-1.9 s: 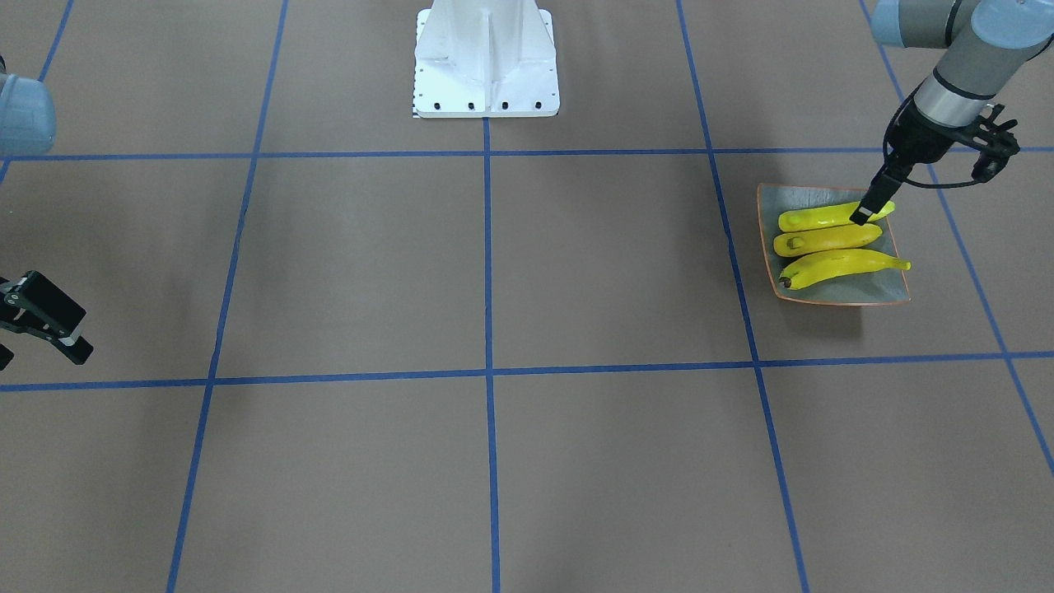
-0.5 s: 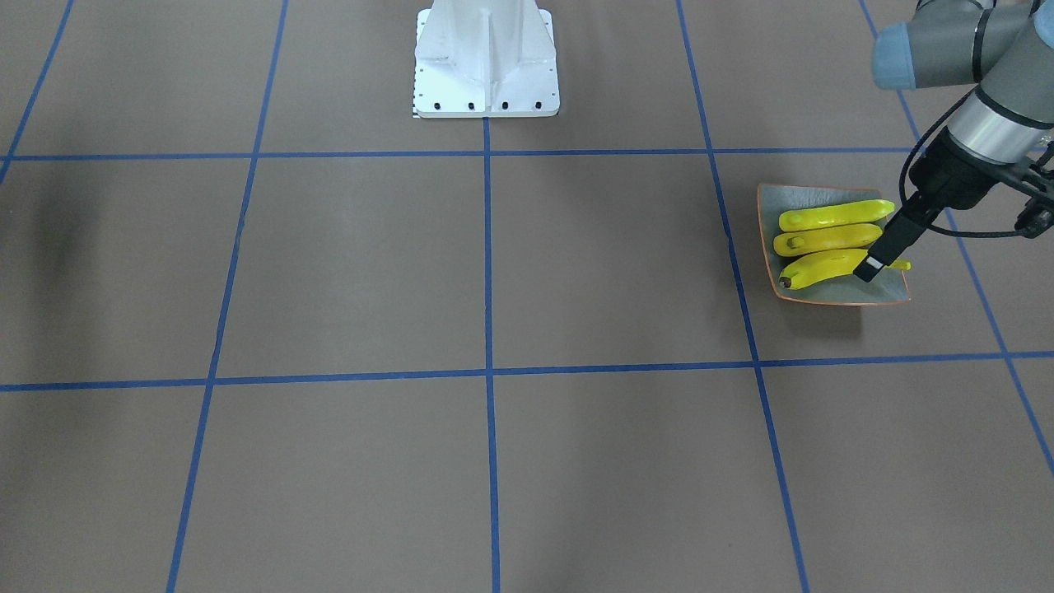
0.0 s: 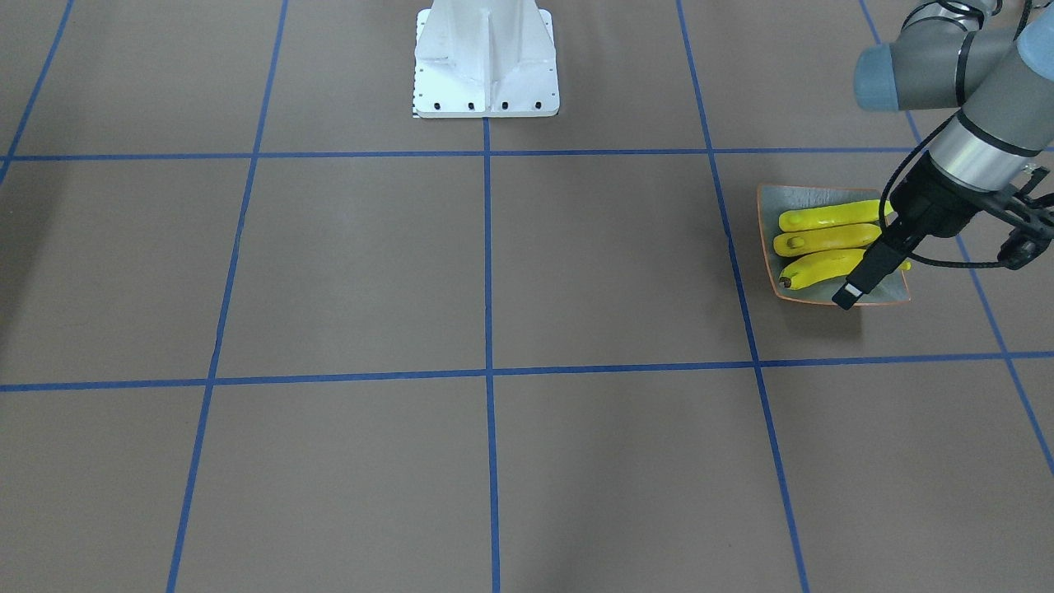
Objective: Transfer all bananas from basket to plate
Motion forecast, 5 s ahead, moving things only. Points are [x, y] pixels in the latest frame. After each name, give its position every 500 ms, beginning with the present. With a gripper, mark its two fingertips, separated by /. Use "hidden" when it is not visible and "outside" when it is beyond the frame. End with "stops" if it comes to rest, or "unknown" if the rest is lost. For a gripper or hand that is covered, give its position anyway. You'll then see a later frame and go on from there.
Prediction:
robot's left gripper: [867, 275]/[839, 303] [857, 284]/[827, 311] [848, 286]/[817, 312] [847, 287]/[817, 313] [846, 289]/[815, 315] [845, 290]/[813, 316] [843, 290]/[812, 316] [842, 290]/[810, 316] stops

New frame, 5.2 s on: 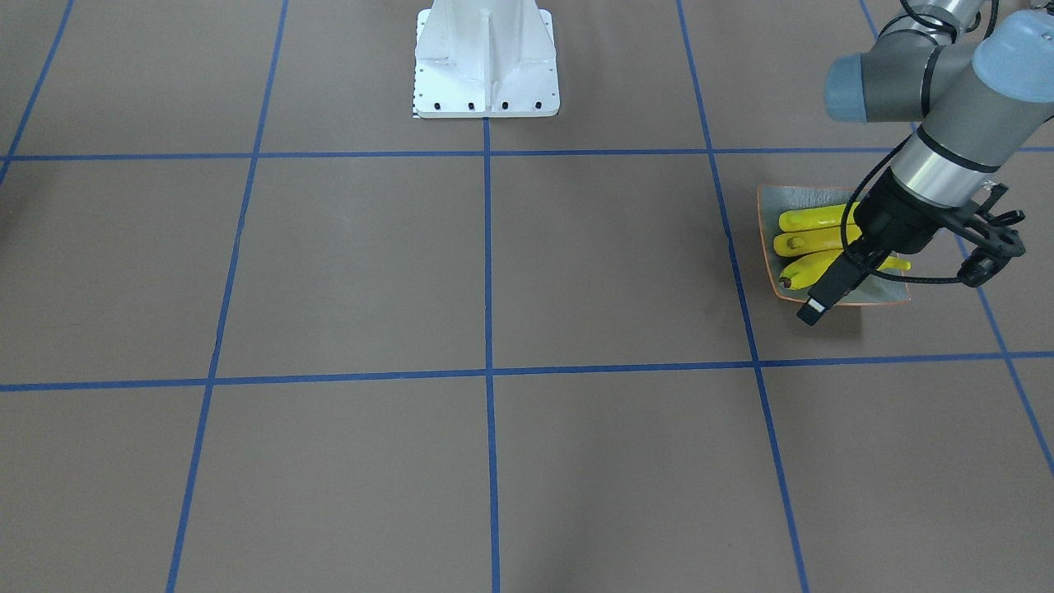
yellow banana: hidden hidden [38, 410] [171, 338] [305, 266] [372, 233] [397, 226] [412, 217] [422, 206] [426, 198] [426, 191]
robot's left gripper: [838, 297]/[806, 324] [832, 306]/[799, 333] [777, 322]/[738, 346] [667, 318]/[633, 339] [606, 305]/[584, 325] [526, 261]/[495, 274] [483, 227]/[452, 235] [460, 215]/[427, 222] [449, 207]/[416, 214] [442, 204]/[408, 212] [445, 212]/[412, 222]
robot's right gripper: outside outside [61, 374]/[23, 387] [278, 281]/[247, 292] [350, 216]/[321, 230] [401, 196]/[372, 213] [415, 184]/[387, 203] [421, 172]/[393, 191] [428, 166]/[401, 186] [438, 154]/[410, 175] [435, 142]/[408, 164]

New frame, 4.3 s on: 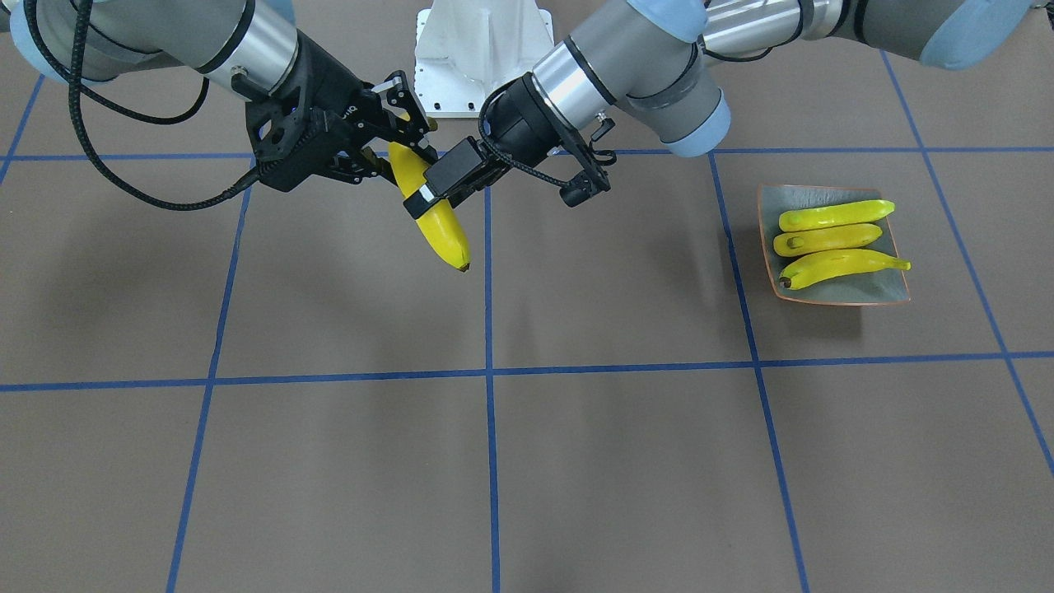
yellow banana: [427, 201] [426, 194] [425, 188] [423, 184] [420, 183] [419, 181] [418, 178] [429, 194] [501, 220] [614, 247] [727, 273]
robot's left gripper: [444, 204]/[410, 211] [444, 210]/[411, 220] [445, 210]/[412, 220] [438, 204]/[407, 212] [429, 207]/[408, 212] [424, 208]/[410, 212] [425, 208]/[411, 213] [434, 225]/[421, 231] [476, 282]/[465, 291] [580, 334]/[568, 345] [716, 331]/[702, 341]
robot's right gripper: [435, 162]/[408, 182] [436, 145]/[409, 166] [433, 143]/[406, 164] [431, 145]/[404, 166] [427, 144]/[401, 165] [427, 142]/[397, 165] [432, 124]/[375, 168] [403, 104]/[346, 150] [292, 118]/[235, 162] [157, 282]/[87, 302] [82, 333]/outside

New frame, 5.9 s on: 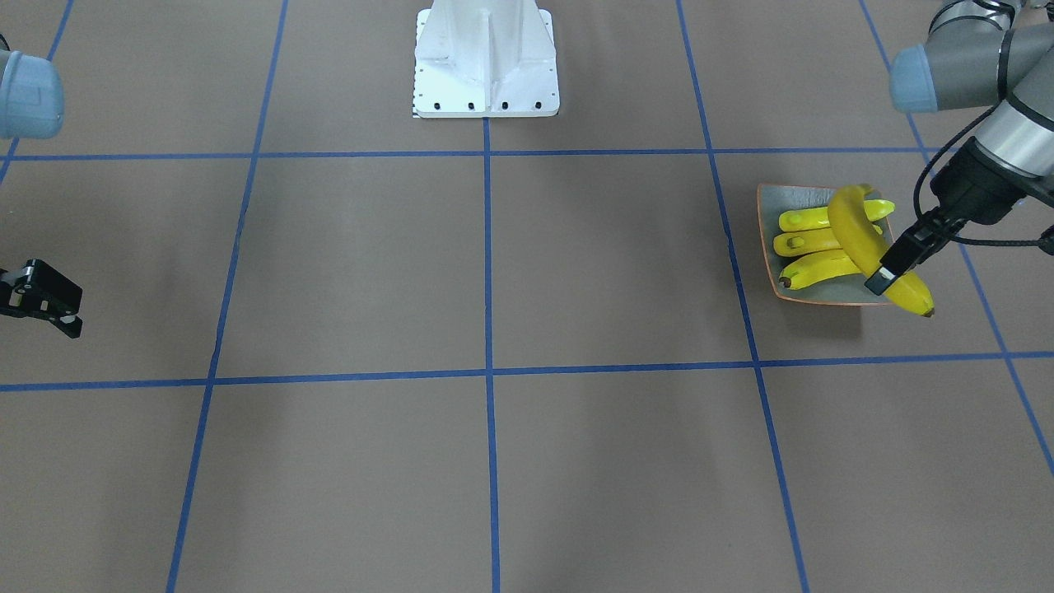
yellow banana: [875, 252] [860, 252] [846, 252] stops
robot's left gripper: [896, 287]/[882, 295] [890, 290]/[876, 299] [850, 281]/[835, 289] [855, 272]/[839, 279] [863, 267]/[835, 280] [868, 259]/[829, 275] [922, 263]/[878, 275] [1049, 277]/[984, 277] outside outside outside
robot's right gripper: [81, 330]/outside [83, 331]/outside [82, 332]/outside [82, 332]/outside [82, 333]/outside [82, 333]/outside [54, 343]/outside outside outside outside outside

